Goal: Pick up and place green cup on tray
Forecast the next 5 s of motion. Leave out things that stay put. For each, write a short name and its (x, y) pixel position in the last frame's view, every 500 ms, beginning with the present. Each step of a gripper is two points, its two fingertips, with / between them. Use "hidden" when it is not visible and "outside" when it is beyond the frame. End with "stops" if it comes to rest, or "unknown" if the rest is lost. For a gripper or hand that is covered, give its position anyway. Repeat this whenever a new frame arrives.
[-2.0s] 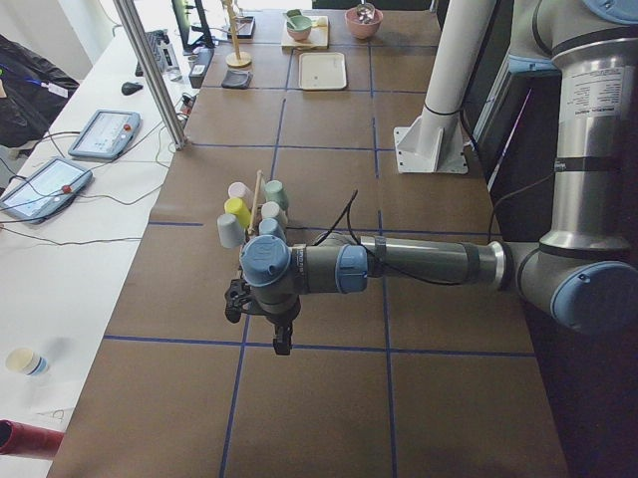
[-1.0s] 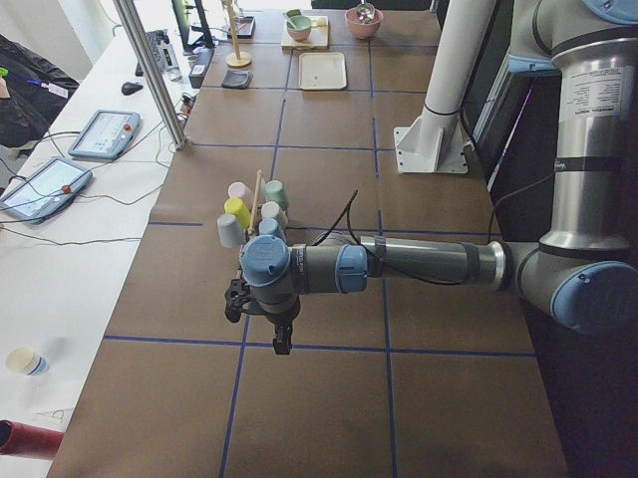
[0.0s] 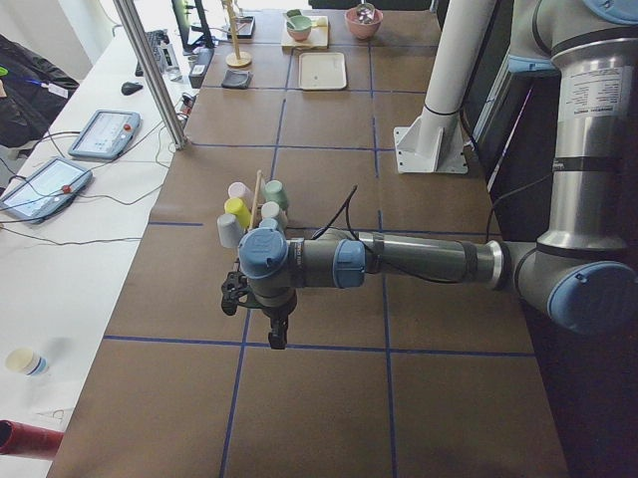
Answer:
robot's right gripper: (310, 5)/outside (311, 12)/(311, 6) (313, 26)/(314, 19) (318, 38)/(319, 31) (321, 48)/(321, 40) (323, 52)/(323, 45) (324, 55)/(325, 48) (325, 56)/(326, 49) (326, 56)/(326, 51) (326, 54)/(326, 53) (326, 47)/(326, 46)

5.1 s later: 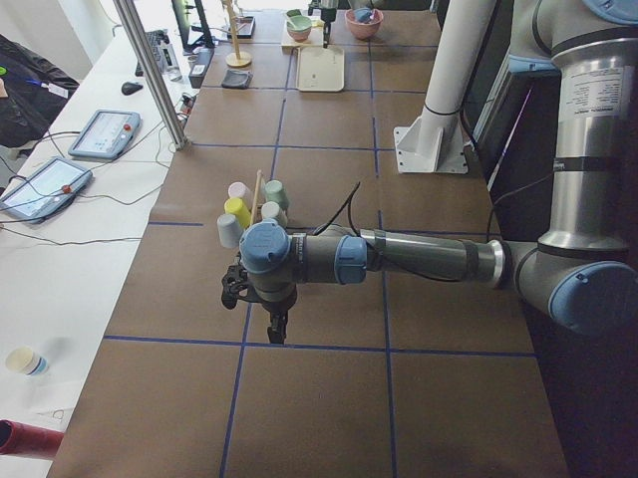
cream rectangular tray: (320, 69) (310, 66) (300, 63) (298, 79) (304, 116) (317, 134) (319, 140) (321, 145) stops
robot's left gripper: (282, 336)/(288, 300) (283, 337)/(288, 300) (284, 337)/(289, 301) (283, 337)/(288, 301) (283, 337)/(288, 301) (284, 339)/(289, 302) (284, 338)/(289, 302) (283, 337)/(288, 301) (277, 321)/(284, 286) (265, 277)/(276, 245) (244, 237)/(262, 211)
robot's right gripper: (325, 45)/(325, 44) (320, 36)/(320, 36) (307, 41)/(308, 40) (306, 66)/(306, 66) (314, 95)/(314, 95) (325, 113)/(325, 112) (329, 117)/(329, 117) (328, 117)/(329, 114) (322, 107)/(324, 103) (310, 91)/(314, 86) (300, 65)/(304, 60)

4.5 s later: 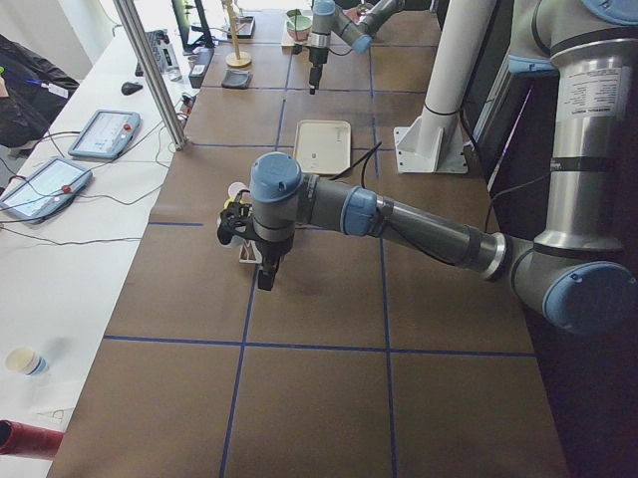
robot's left gripper: (265, 278)/(276, 245) (244, 237)/(262, 211) (242, 212)/(266, 197) (245, 178)/(274, 183) (258, 160)/(284, 176) (276, 148)/(299, 170) (274, 140)/(293, 164) (278, 152)/(294, 171) (284, 168)/(298, 184) (283, 173)/(296, 187) (281, 177)/(295, 191)
robot's right gripper: (310, 91)/(314, 86) (300, 65)/(304, 60) (303, 51)/(305, 44) (307, 41)/(307, 33) (309, 39)/(309, 30) (311, 35)/(310, 26) stops

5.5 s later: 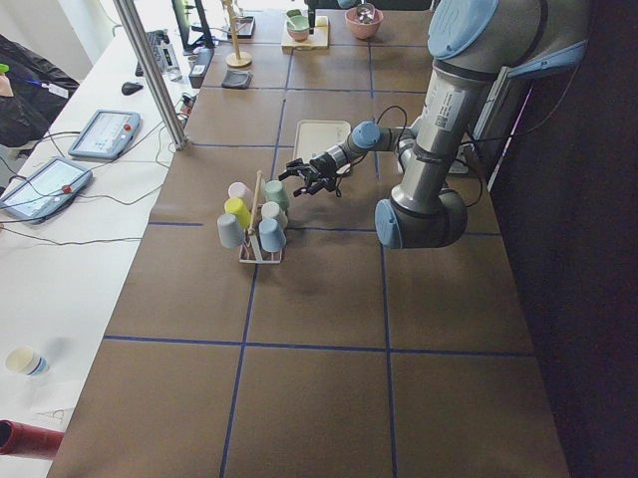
robot's left gripper: (279, 182)/(293, 196) (273, 188)/(287, 203) (269, 188)/(283, 203) (268, 189)/(282, 204) (269, 192)/(282, 207) (270, 192)/(283, 207) (269, 194)/(281, 208) (267, 194)/(278, 206) (267, 193)/(277, 204) (267, 191)/(277, 202) (267, 187)/(277, 199)

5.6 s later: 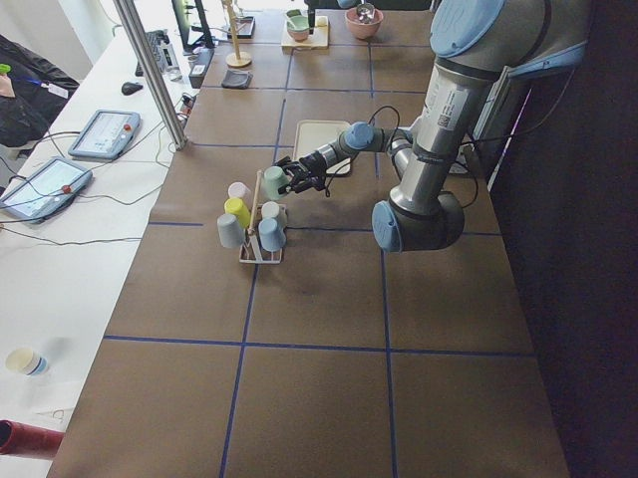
green cup: (275, 182) (274, 163) (273, 144) (279, 125) (287, 124) (291, 120) (295, 117) (299, 118) (302, 122) (304, 126) (308, 127)
robot's left gripper: (268, 180)/(278, 192) (265, 168)/(275, 181) (263, 140)/(274, 156) (266, 120)/(278, 139) (275, 122)/(288, 137) (282, 120)/(295, 127) (285, 117)/(297, 116) (290, 122)/(302, 116) (293, 129)/(305, 121) (298, 133)/(310, 125) (302, 131)/(313, 122)

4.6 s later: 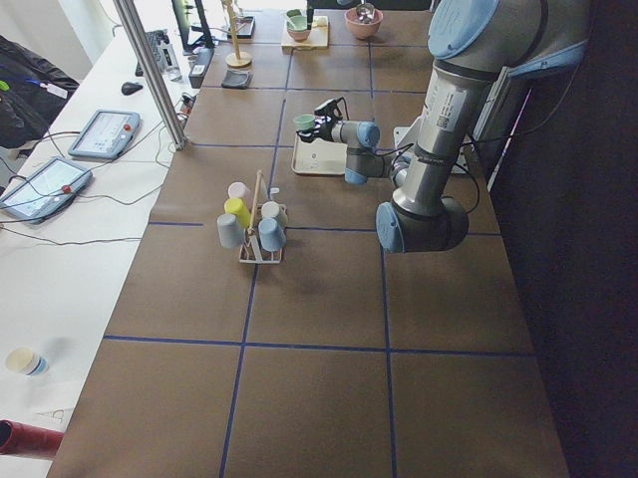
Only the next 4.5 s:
robot's left gripper: (300, 132)/(311, 123) (303, 131)/(314, 122) (307, 129)/(318, 121) (308, 133)/(319, 125) (309, 135)/(320, 127) (308, 136)/(321, 127) (308, 136)/(323, 125) (308, 114)/(324, 104) (289, 93)/(307, 85) (253, 123)/(272, 114)

